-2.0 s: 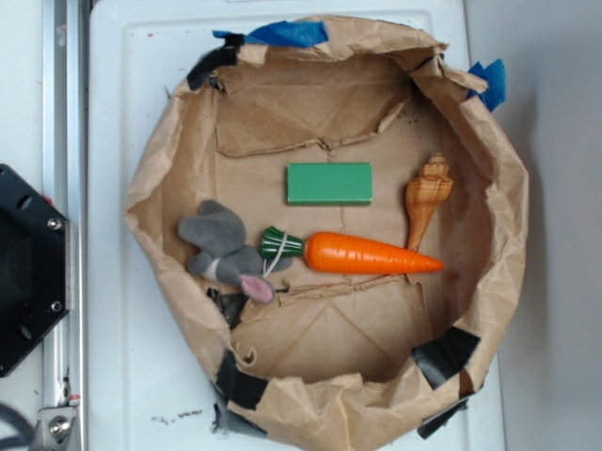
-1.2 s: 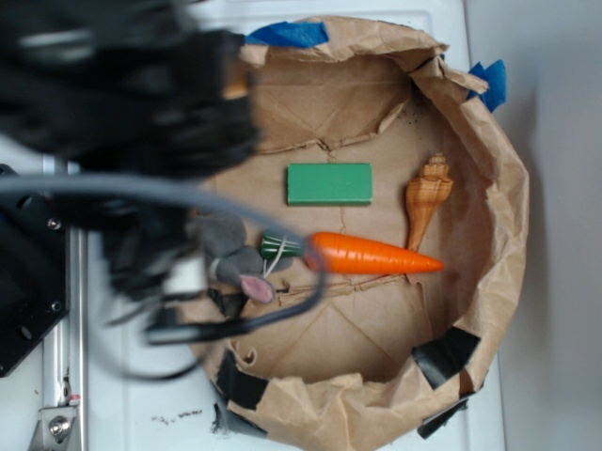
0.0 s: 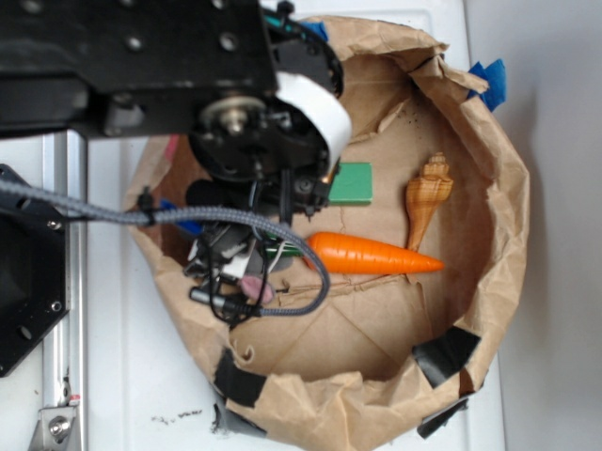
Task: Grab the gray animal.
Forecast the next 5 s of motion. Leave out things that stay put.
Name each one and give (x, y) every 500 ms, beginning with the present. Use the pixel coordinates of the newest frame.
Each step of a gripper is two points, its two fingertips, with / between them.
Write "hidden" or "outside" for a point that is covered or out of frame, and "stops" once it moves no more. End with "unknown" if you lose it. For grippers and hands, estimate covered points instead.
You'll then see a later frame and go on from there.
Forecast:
gray plush rabbit: (230, 252) (230, 252) (230, 252) (230, 252) (230, 252) (230, 252) (230, 252) (230, 252) (236, 244) (237, 238) (237, 231)
tan spiral seashell: (427, 197) (420, 197) (412, 196) (400, 195) (400, 195) (400, 195) (400, 195) (396, 197) stops
robot's right gripper: (275, 161)/(242, 252) (267, 172)/(234, 259) (265, 158)/(235, 243) (276, 147)/(250, 230) (278, 186)/(246, 268) (279, 208)/(245, 289) (278, 216)/(246, 292) (277, 219)/(246, 292) (270, 228)/(252, 277) (268, 236)/(257, 264) (263, 235)/(254, 256)

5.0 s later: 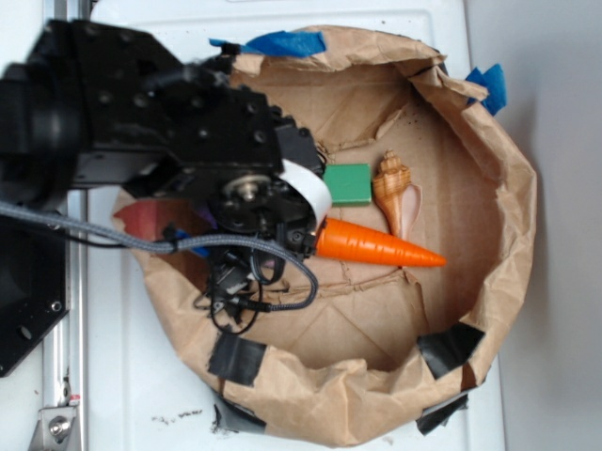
gray plush rabbit: (237, 231) (234, 228) (231, 225) (231, 225) (231, 225) (232, 226) (236, 228) (236, 228) hidden (263, 179) (270, 162)
orange toy carrot: (354, 241) (354, 239) (355, 236) (355, 236) (355, 236) (354, 237) (353, 244) (351, 248) (361, 239) (364, 247) (364, 249)
robot's right gripper: (263, 235)/(254, 256) (254, 204)/(246, 228) (258, 178)/(251, 206) (254, 176)/(231, 248) (249, 202)/(218, 285) (260, 204)/(231, 283) (267, 208)/(247, 268) (260, 215)/(245, 261) (257, 178)/(244, 233) (276, 137)/(269, 202) (286, 123)/(280, 194)

